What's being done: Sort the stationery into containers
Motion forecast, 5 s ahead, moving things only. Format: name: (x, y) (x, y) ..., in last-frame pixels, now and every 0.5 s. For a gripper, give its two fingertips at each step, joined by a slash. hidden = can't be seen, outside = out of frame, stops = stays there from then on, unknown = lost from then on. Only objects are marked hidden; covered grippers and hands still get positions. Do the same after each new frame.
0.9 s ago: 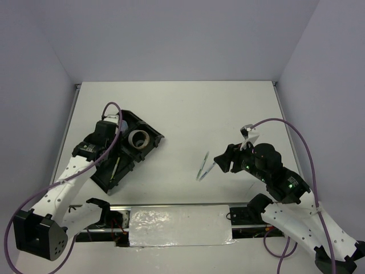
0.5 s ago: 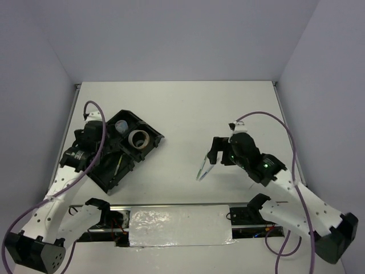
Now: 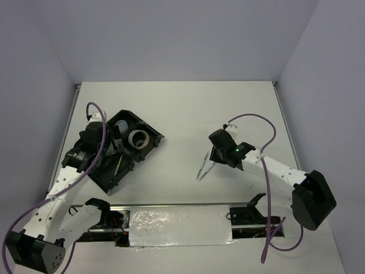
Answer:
blue pen: (208, 171) (208, 171) (210, 172) (214, 177) (185, 176) (169, 167) (151, 164) (110, 156) (109, 163) (115, 166) (112, 171)
robot's left gripper: (98, 147)/(119, 143) (102, 145)/(123, 142) (103, 145)/(124, 142) (111, 144)/(130, 143) (154, 148)/(164, 148) (158, 149)/(167, 149) (157, 144)/(158, 144) (106, 138)/(108, 138) (103, 148)/(111, 149) (95, 145)/(117, 144) (93, 142)/(115, 139)
robot's right gripper: (213, 156)/(219, 158) (210, 162)/(216, 164) (214, 165)/(218, 167) (218, 168)/(220, 168) (181, 168)/(182, 168) (164, 157)/(165, 156) (156, 158)/(171, 150) (188, 150)/(204, 147) (194, 154)/(211, 150) (193, 155)/(211, 155) (197, 158)/(209, 160)

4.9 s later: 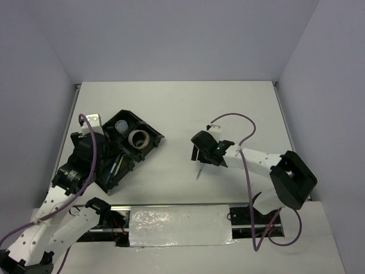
green pen: (202, 166) (198, 166) (178, 166) (166, 167) (130, 157) (109, 158) (114, 158) (117, 157) stops
robot's left gripper: (90, 142)/(113, 138) (96, 142)/(118, 140) (146, 151)/(160, 150) (164, 148)/(165, 148) (126, 130)/(128, 130) (105, 142)/(106, 142) (97, 140)/(118, 141) (95, 137)/(118, 134) (82, 139)/(104, 136) (59, 150)/(84, 143) (59, 153)/(84, 146)
robot's right gripper: (196, 156)/(210, 159) (201, 160)/(201, 160) (173, 160)/(173, 160) (162, 159)/(162, 159) (168, 154)/(180, 149) (185, 155)/(199, 148) (194, 157)/(209, 150) (230, 146)/(248, 140) (239, 149)/(259, 144) (270, 152)/(292, 152) (271, 155)/(292, 156)

